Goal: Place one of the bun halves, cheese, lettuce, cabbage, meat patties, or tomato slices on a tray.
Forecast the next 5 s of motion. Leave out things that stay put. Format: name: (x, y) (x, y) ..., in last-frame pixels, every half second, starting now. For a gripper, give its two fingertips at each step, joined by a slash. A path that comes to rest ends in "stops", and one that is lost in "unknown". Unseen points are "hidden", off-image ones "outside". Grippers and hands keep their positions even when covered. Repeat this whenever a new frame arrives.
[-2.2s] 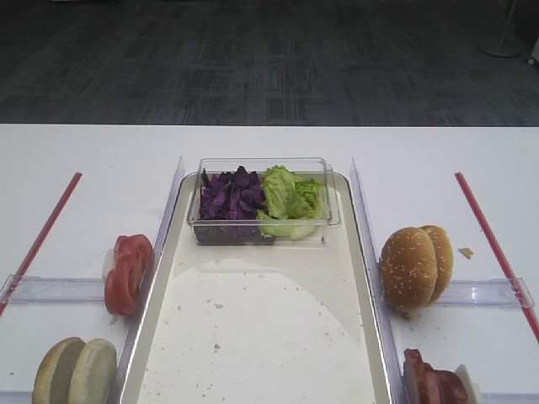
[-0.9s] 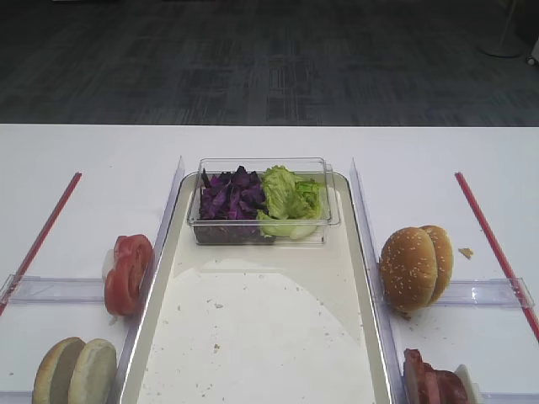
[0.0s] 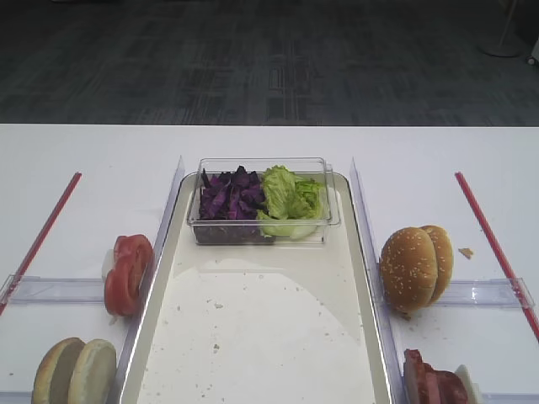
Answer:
robot's left gripper: outside outside outside outside outside (22, 381)/(102, 386) (53, 364)/(133, 361) (67, 369)/(143, 368) (91, 381)/(158, 384) (88, 368)/(148, 369) (86, 400)/(140, 401)

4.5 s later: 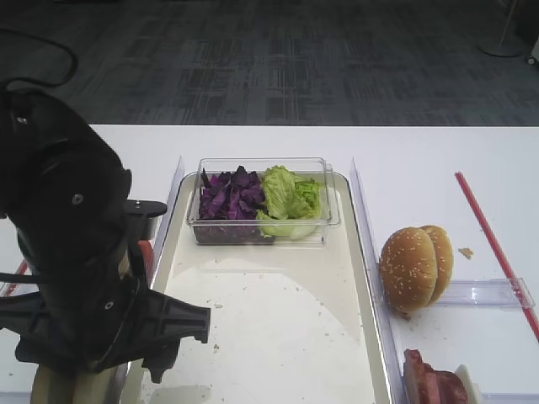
pale plain bun half: (93, 376) (93, 376) (93, 376) (93, 376) (89, 375) (98, 316) (135, 283) (198, 263) (247, 261) (258, 276) (256, 284)
robot's left gripper: (87, 368)/(146, 370) (87, 400)/(140, 400) (96, 400)/(115, 401) (96, 398)/(102, 398) (91, 385)/(97, 385) (85, 317)/(91, 317) (104, 278)/(110, 279) (199, 258)/(204, 258) (240, 247)/(245, 247) (260, 283)/(264, 282) (251, 274)/(255, 274)

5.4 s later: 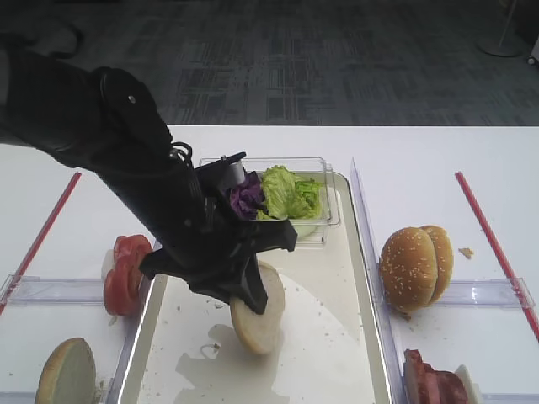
pale plain bun half: (258, 308) (256, 303) (254, 306) (256, 306) (257, 307) (251, 314) (245, 338) (266, 355) stops
robot's left gripper: (256, 309)/(260, 308) (256, 304)/(259, 304) (251, 306)/(255, 305) (242, 308)/(264, 303) (231, 311)/(260, 305) (231, 312)/(260, 305) (229, 312)/(258, 306) (227, 313)/(257, 308) (223, 296)/(253, 289) (233, 250)/(264, 242) (226, 171)/(260, 161)

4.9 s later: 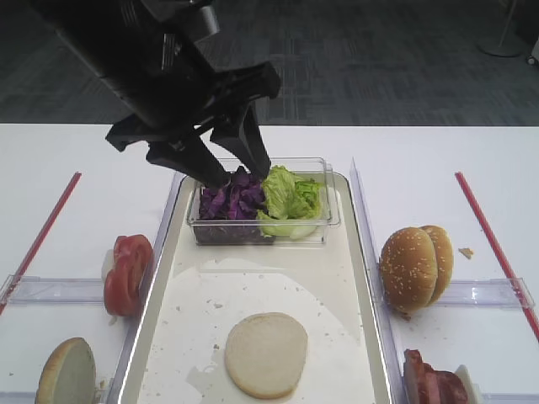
robot's left gripper: (227, 181)/(260, 172) (213, 153)/(248, 145) (154, 148)/(195, 150) (122, 136)/(175, 145) (109, 133)/(164, 140) (47, 118)/(104, 121) outside/(17, 109) outside/(4, 109) outside outside outside

